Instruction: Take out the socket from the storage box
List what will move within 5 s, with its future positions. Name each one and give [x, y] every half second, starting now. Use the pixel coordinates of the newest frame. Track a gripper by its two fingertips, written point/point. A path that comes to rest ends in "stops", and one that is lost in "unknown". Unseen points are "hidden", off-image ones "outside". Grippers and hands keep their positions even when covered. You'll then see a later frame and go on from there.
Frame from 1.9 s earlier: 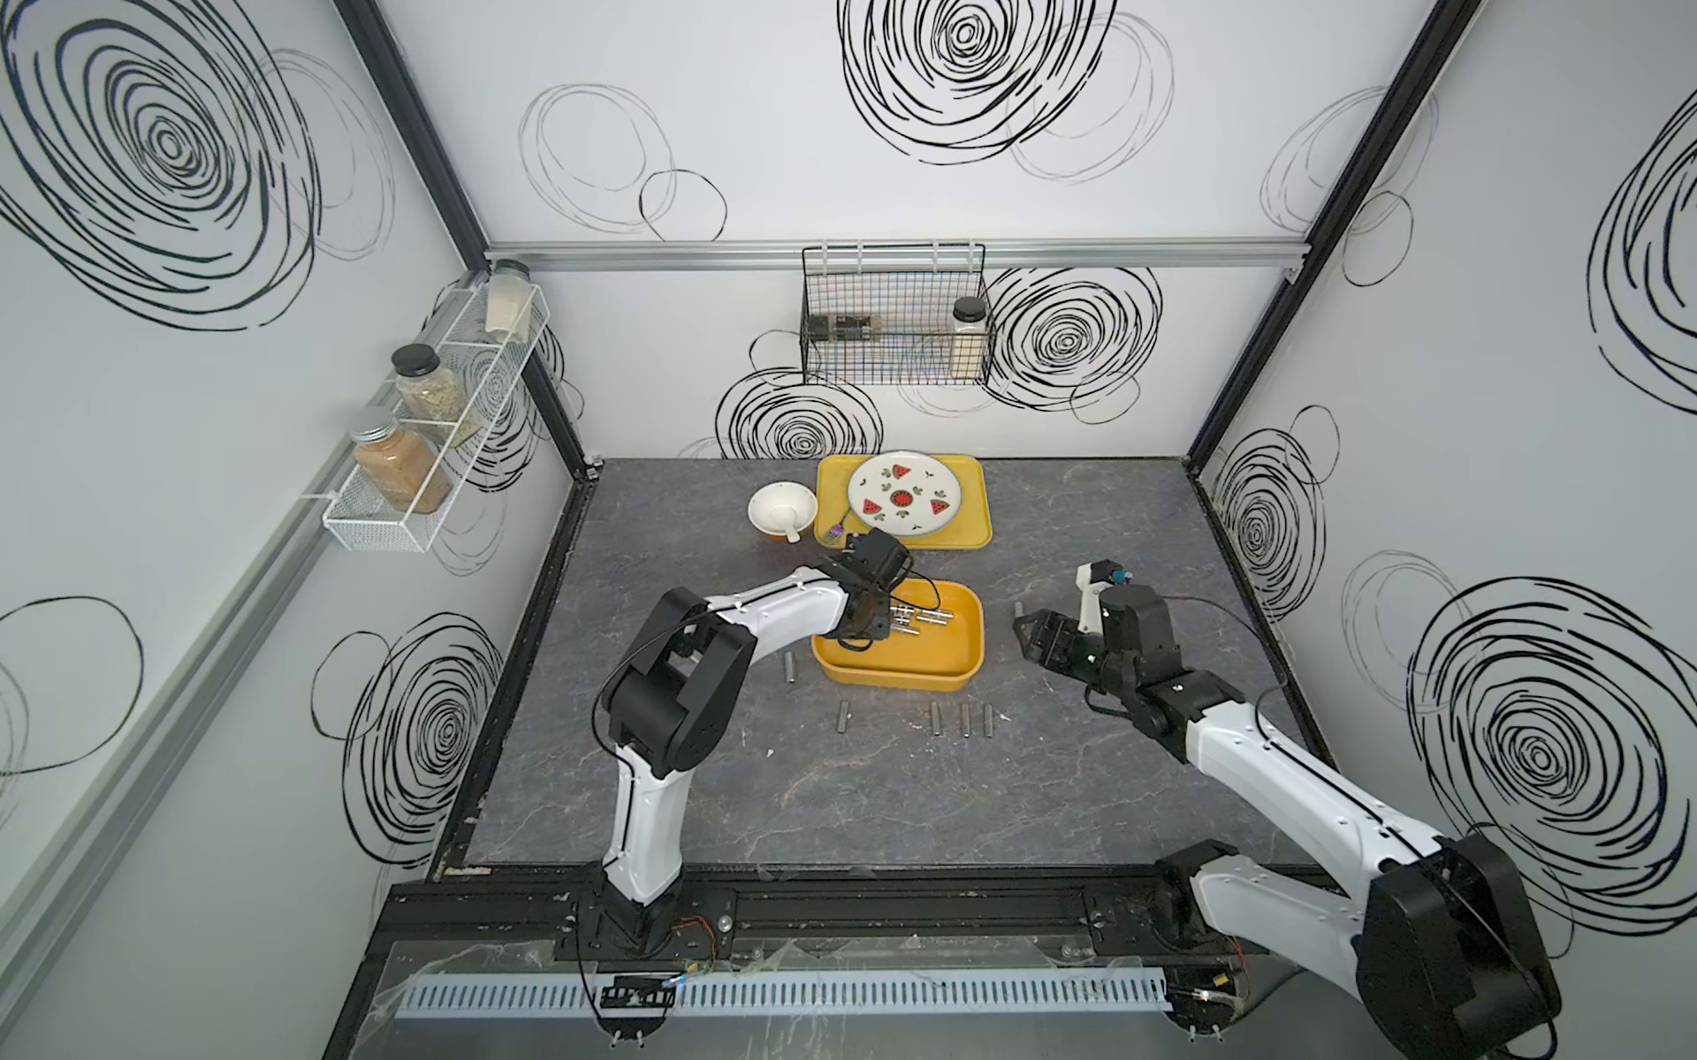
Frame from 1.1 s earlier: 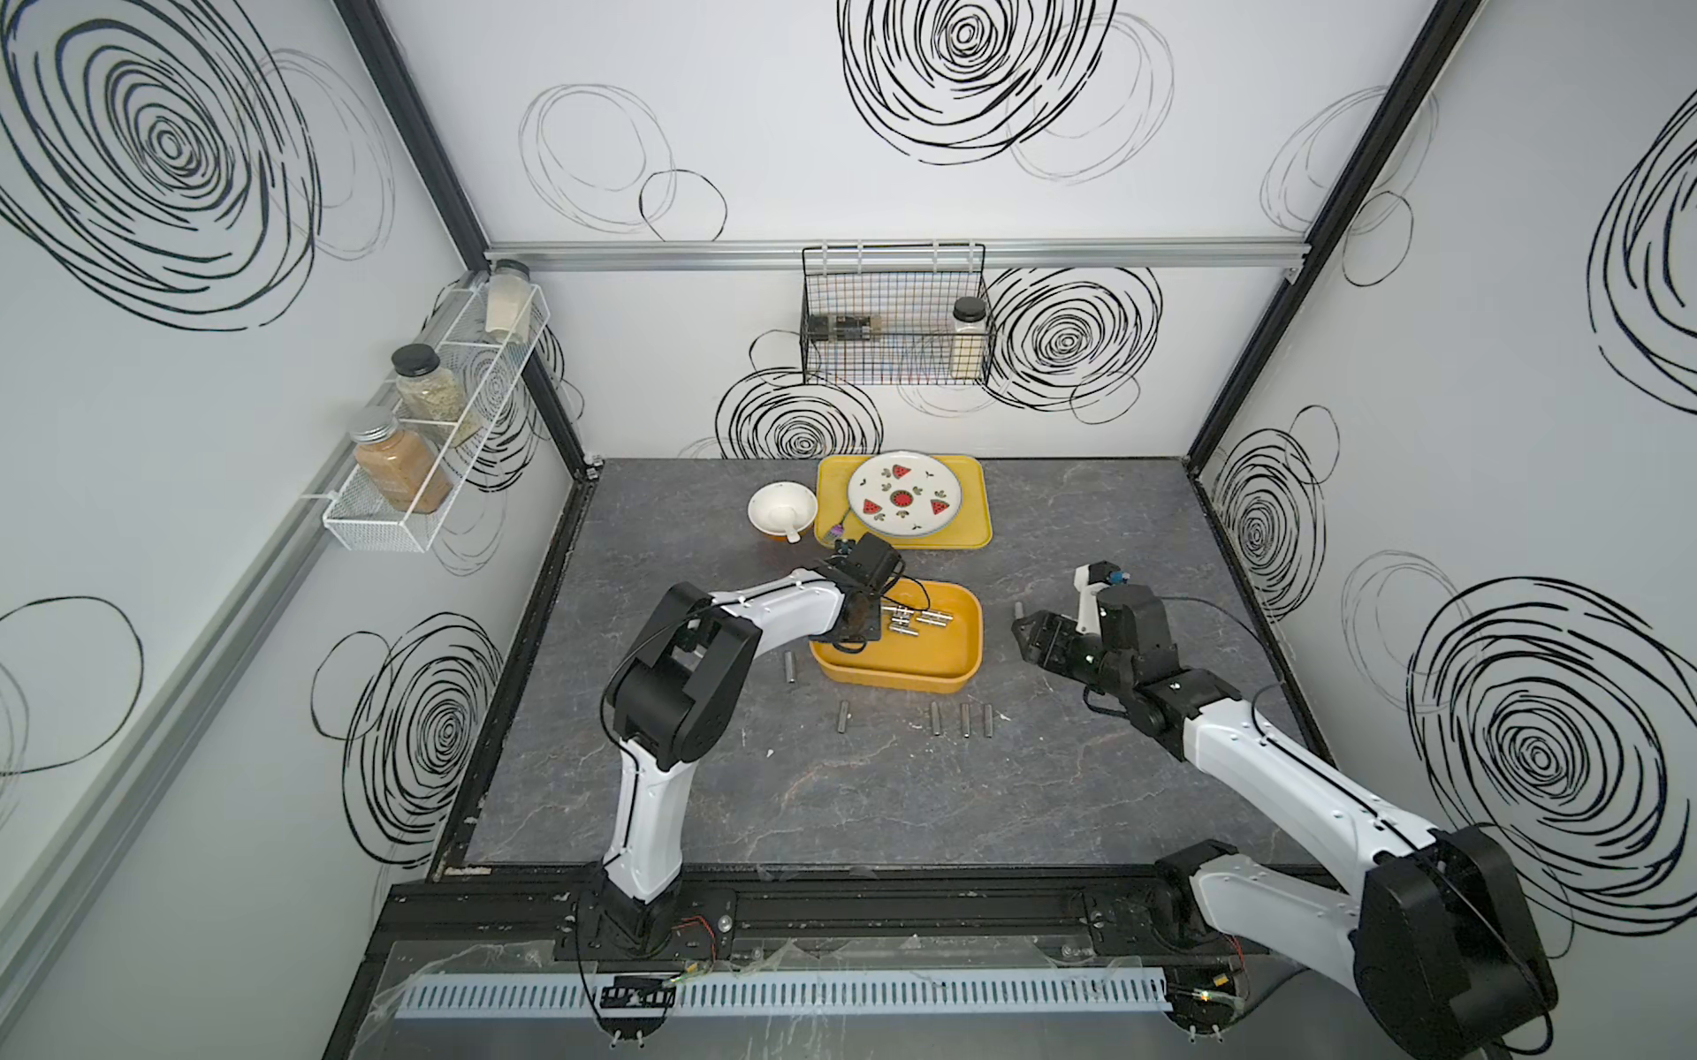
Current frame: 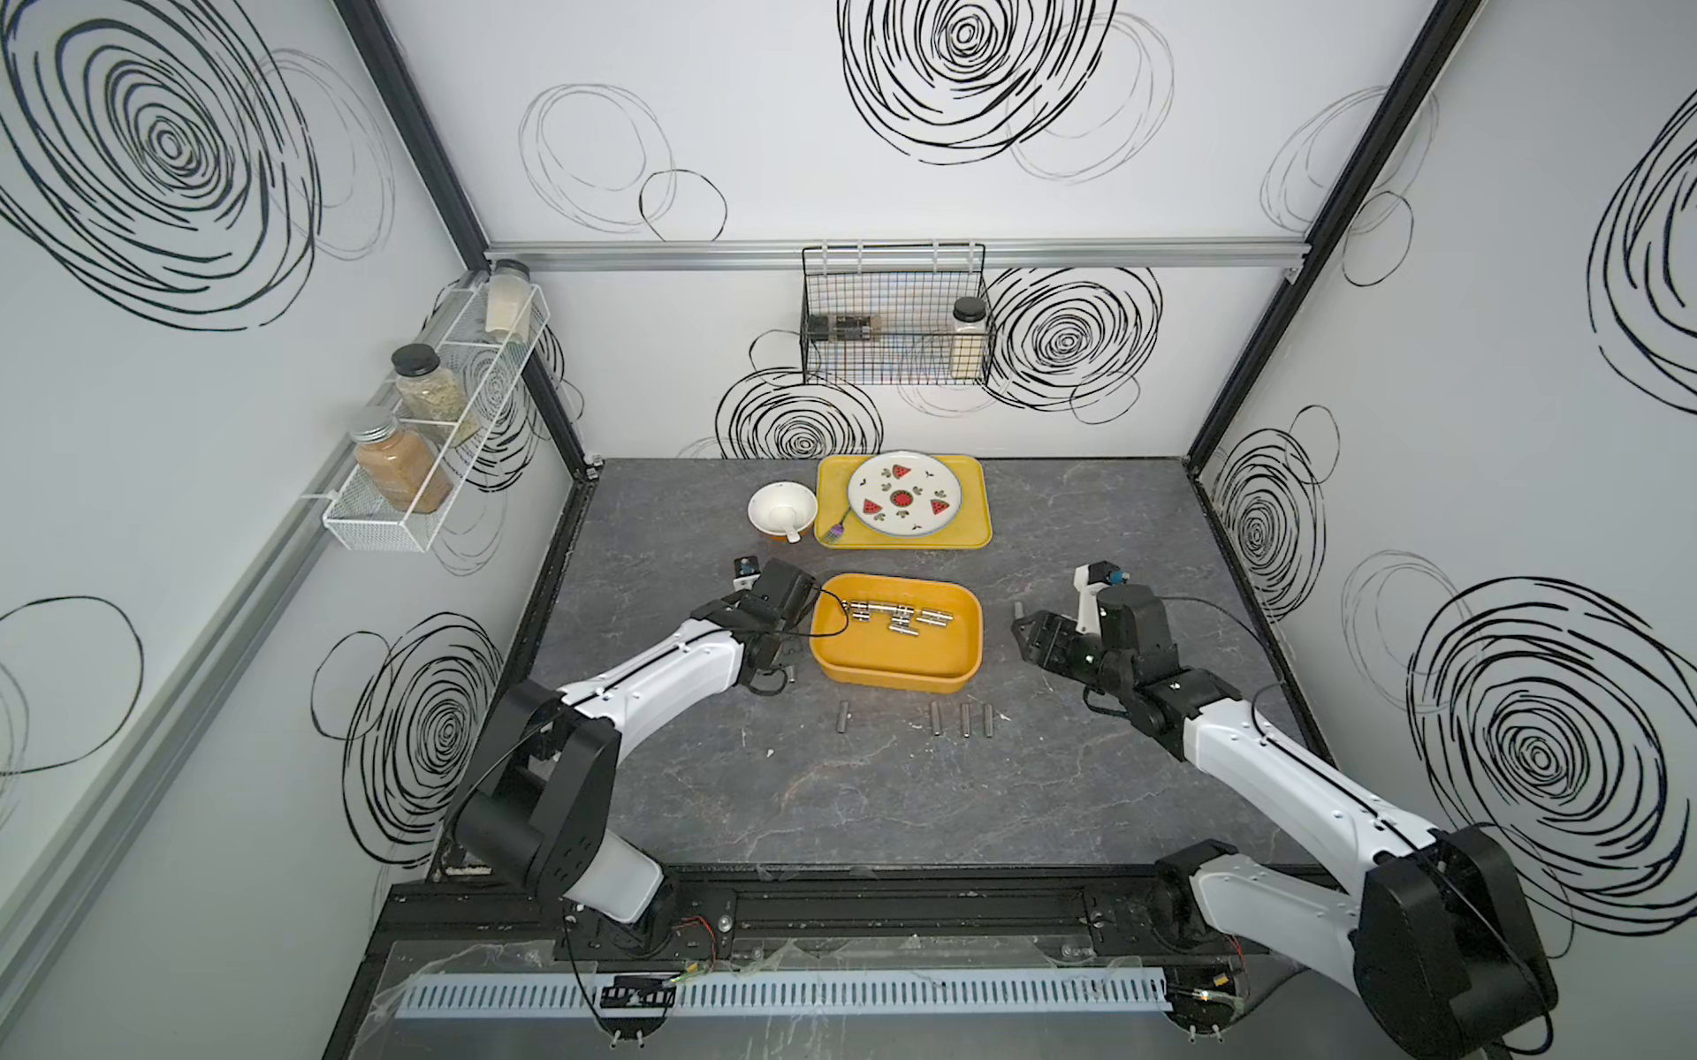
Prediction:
robot's left gripper: [760, 647]/[773, 644] [759, 662]/[772, 659] [760, 681]/[773, 678] [759, 682]/[777, 678] [758, 671]/[784, 666] [777, 648]/[810, 644] [747, 653]/[788, 651] stops
robot's right gripper: [1011, 627]/[1047, 640] [1011, 627]/[1047, 640] [1011, 628]/[1046, 640] [1010, 629]/[1046, 641] [1009, 630]/[1045, 643] [982, 611]/[1014, 617] [898, 605]/[930, 604] [888, 619]/[921, 620] [888, 618]/[917, 619] [893, 617]/[913, 618] [902, 616]/[924, 617]

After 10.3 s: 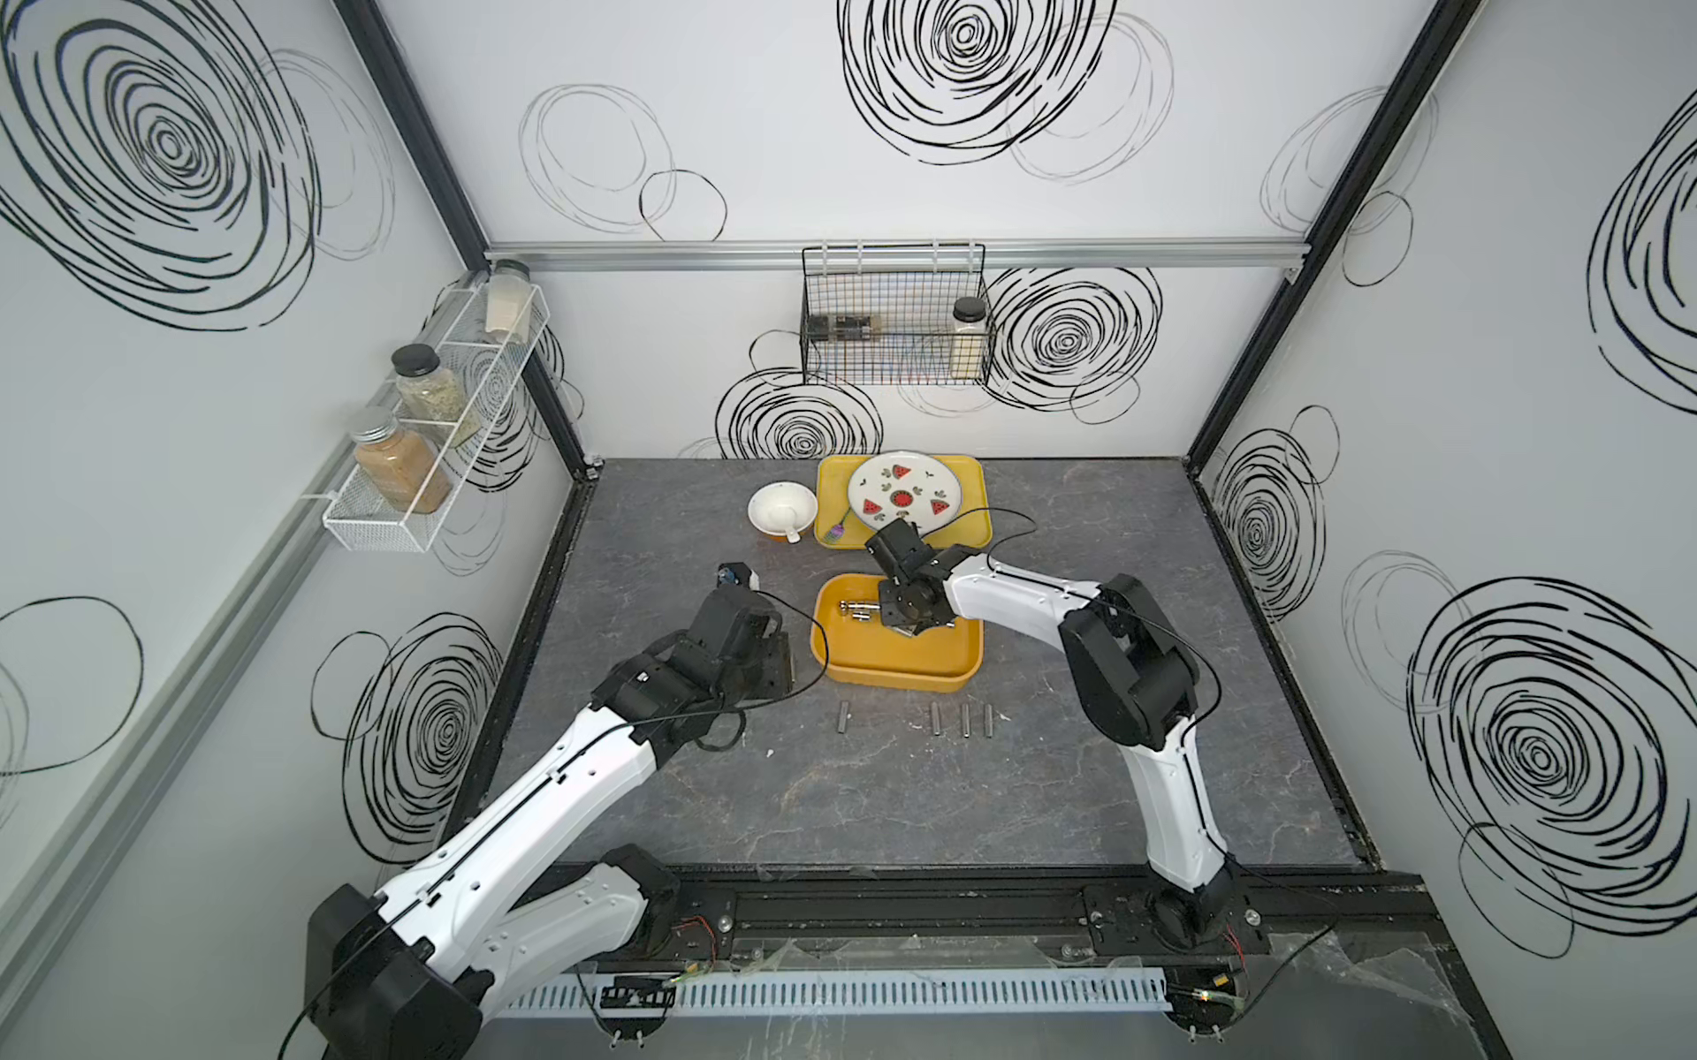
robot's left gripper: [745, 654]/[788, 651] [746, 654]/[788, 652] [746, 654]/[788, 652] [748, 655]/[790, 653] [750, 656]/[792, 655] [751, 656]/[793, 655] [841, 649]/[882, 654] [897, 627]/[929, 631] stops
robot's right gripper: [902, 606]/[913, 605] [907, 584]/[919, 583] [1033, 588]/[1046, 591] [1103, 620]/[1115, 626] [1092, 626]/[1104, 631] [1083, 622]/[1108, 633] [1083, 594]/[1109, 608] [1066, 605]/[1091, 618] [1050, 611]/[1073, 623] stops

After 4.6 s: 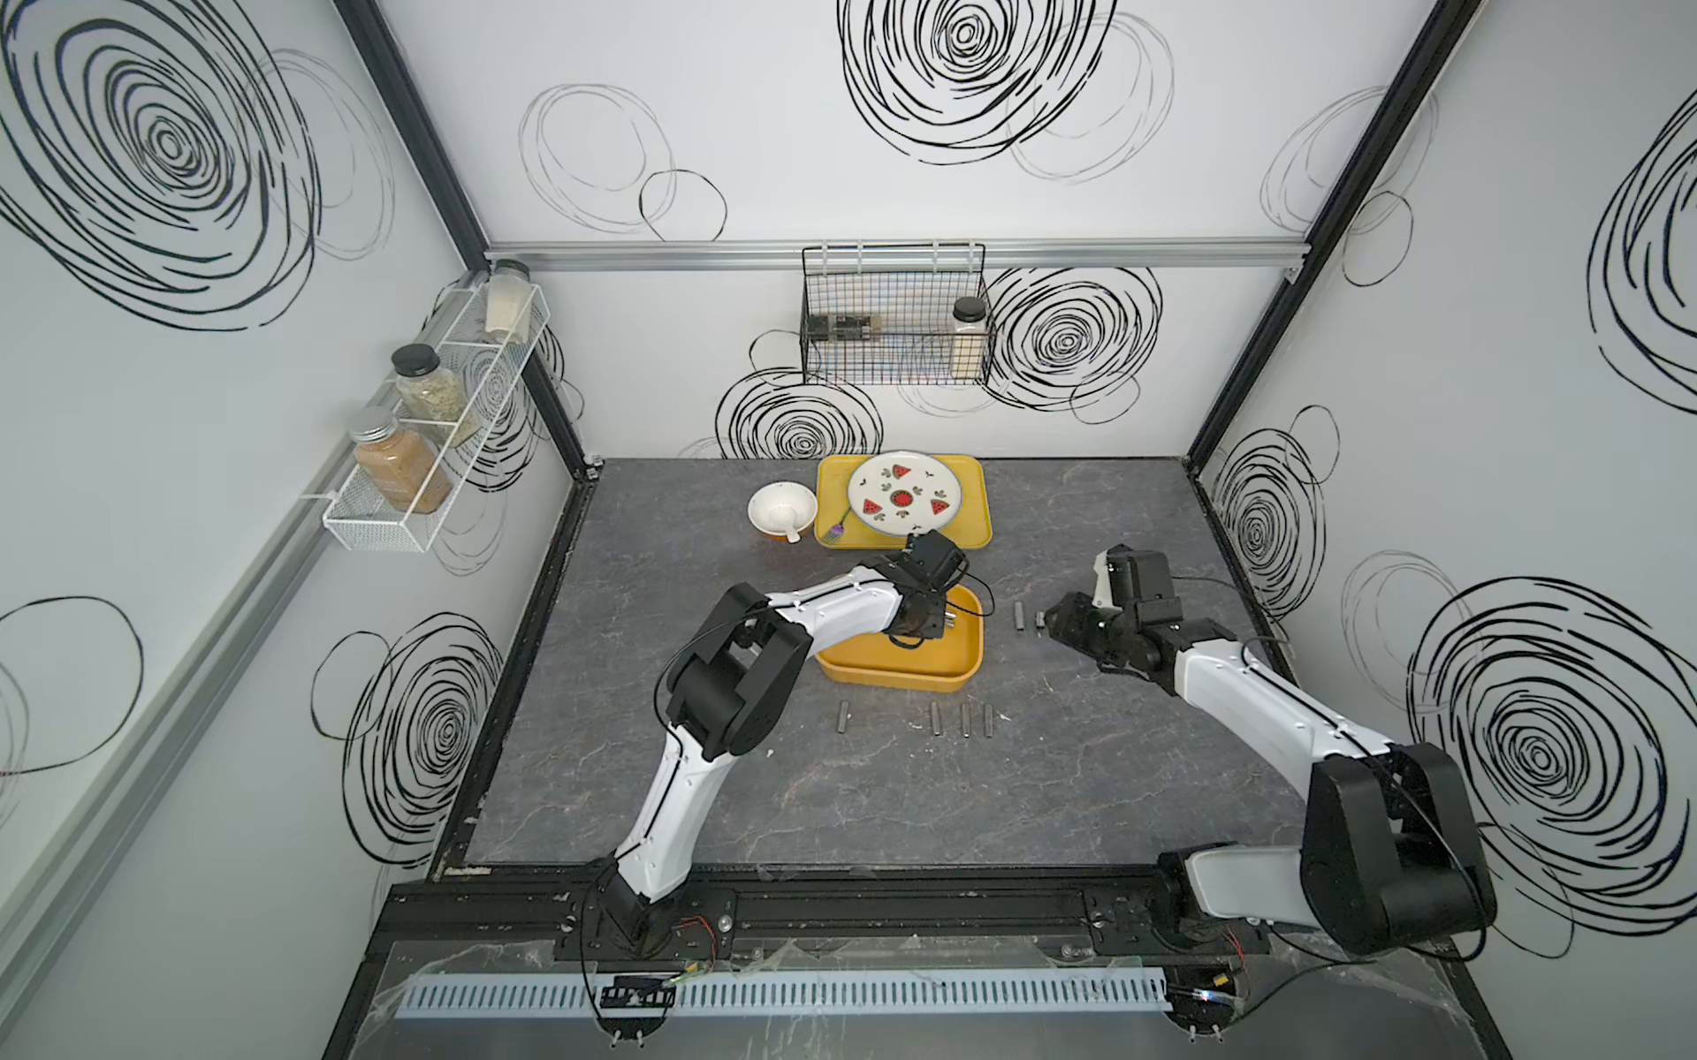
robot's left gripper: [907, 618]/[926, 620] [898, 618]/[922, 622] [905, 619]/[928, 623] [906, 612]/[929, 616] [911, 610]/[933, 614] [913, 616]/[930, 619] [914, 615]/[926, 617] [888, 601]/[902, 602] [739, 649]/[752, 645] [730, 677]/[743, 672] [731, 685]/[750, 678]

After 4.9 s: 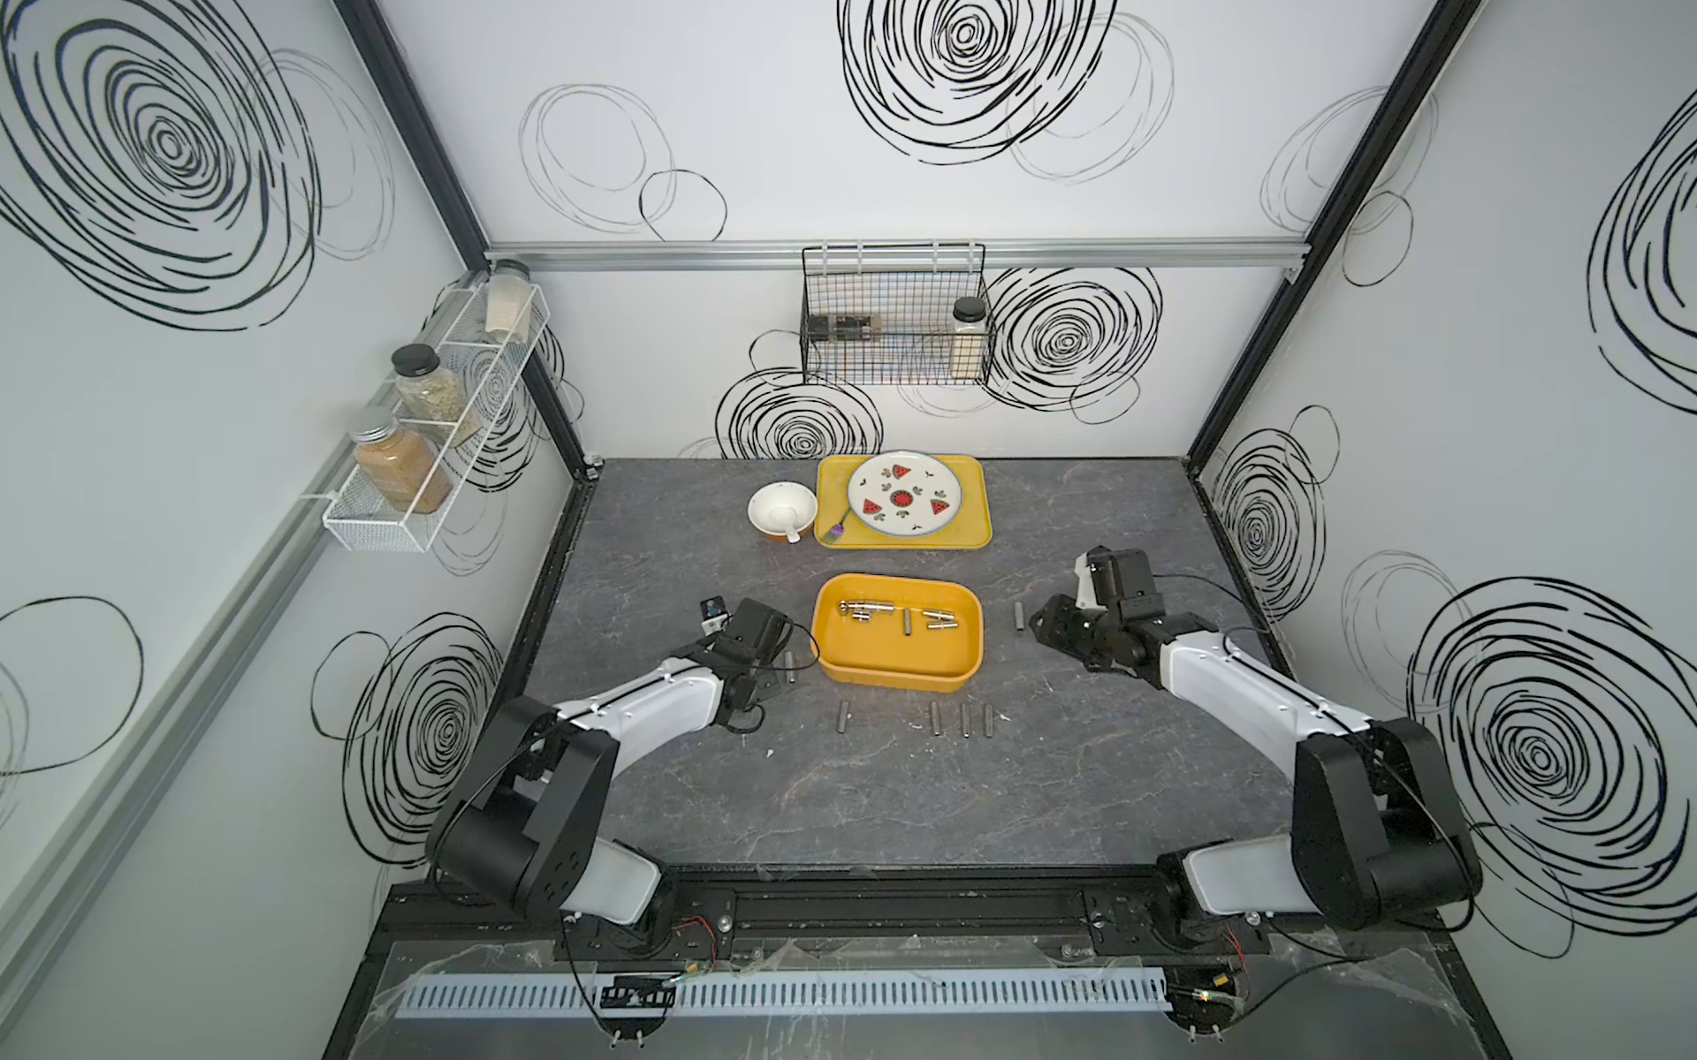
robot's left gripper: [734, 684]/[747, 679] [736, 677]/[767, 667] [759, 634]/[798, 627] [726, 646]/[767, 639] stops
robot's right gripper: [1029, 622]/[1050, 632] [1028, 616]/[1049, 625] [925, 584]/[947, 582] [868, 600]/[887, 591] [865, 602]/[881, 591] [872, 600]/[885, 590] [878, 601]/[892, 591] [871, 609]/[885, 600] [873, 607]/[884, 602] [895, 566]/[907, 562] [1005, 603]/[1018, 603]

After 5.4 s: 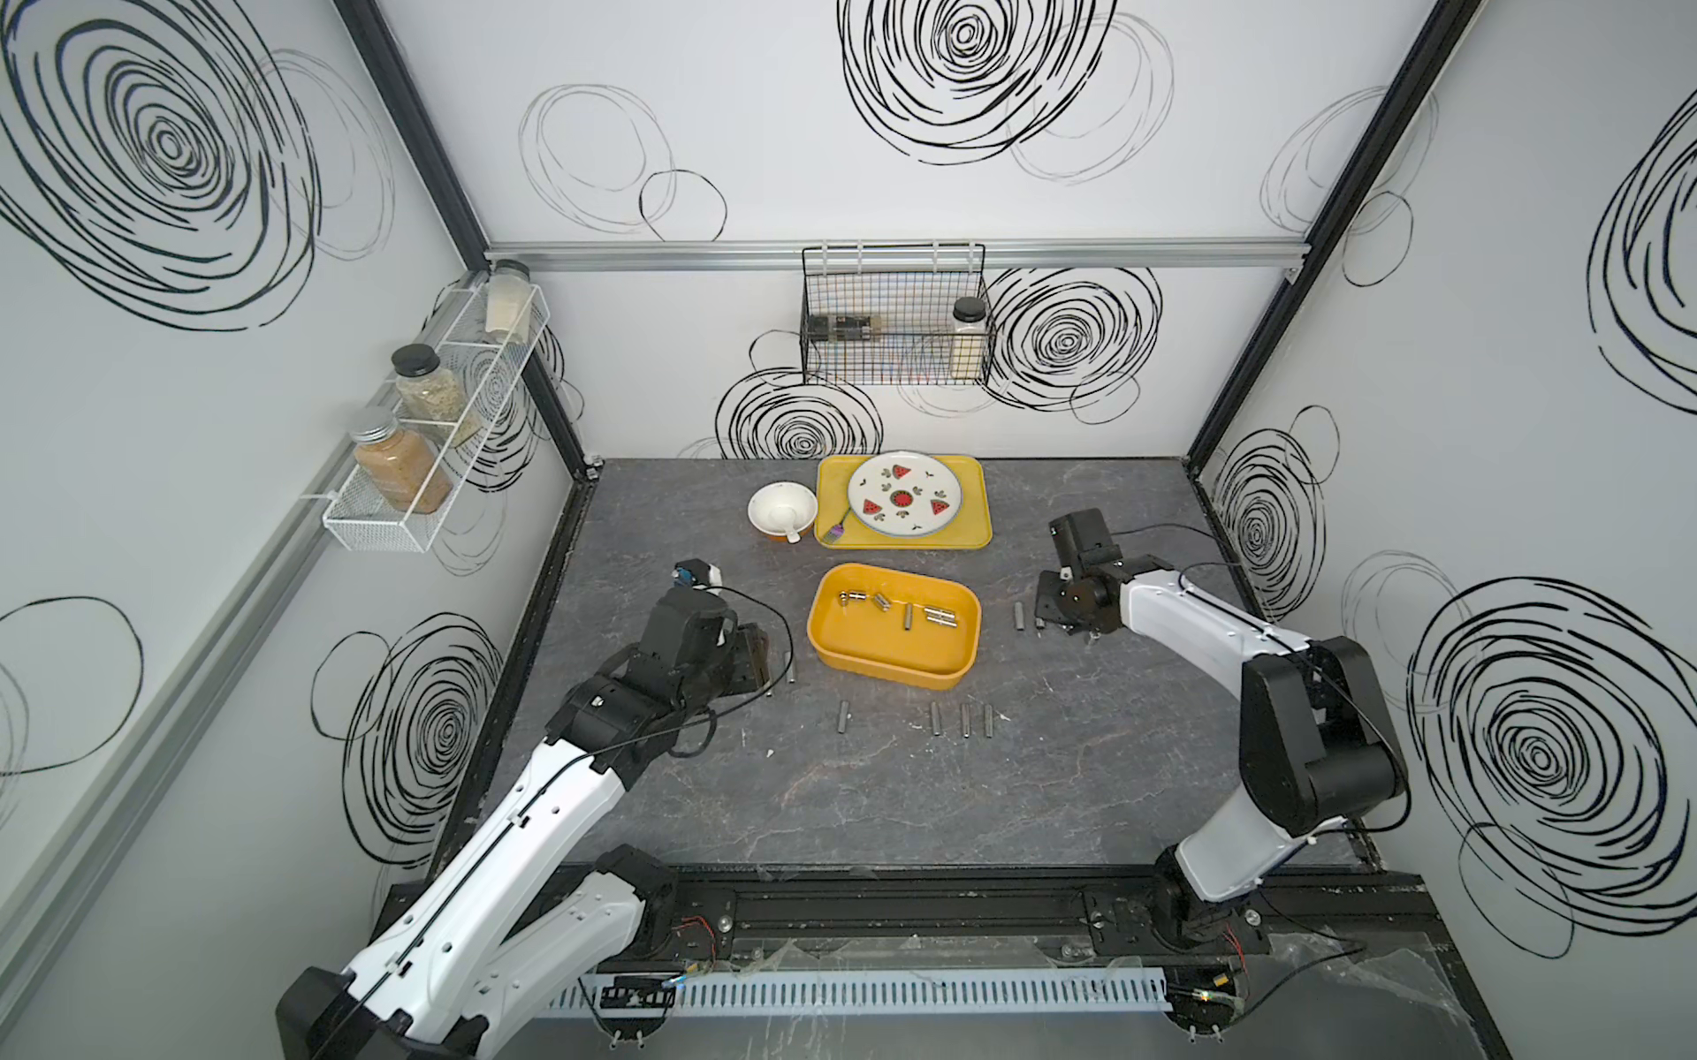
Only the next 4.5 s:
robot's left gripper: [724, 647]/[766, 639] [730, 647]/[772, 641] [733, 648]/[775, 642] [734, 646]/[775, 641] [734, 646]/[776, 641] [736, 648]/[778, 642] [838, 625]/[878, 625] [842, 594]/[870, 592] [841, 606]/[863, 604] [832, 601]/[854, 598]
robot's right gripper: [1051, 604]/[1064, 607] [1114, 623]/[1127, 628] [1114, 640]/[1127, 645] [1109, 638]/[1126, 645] [1108, 634]/[1128, 643] [1112, 600]/[1131, 609] [1081, 607]/[1100, 616] [1064, 603]/[1082, 611] stops

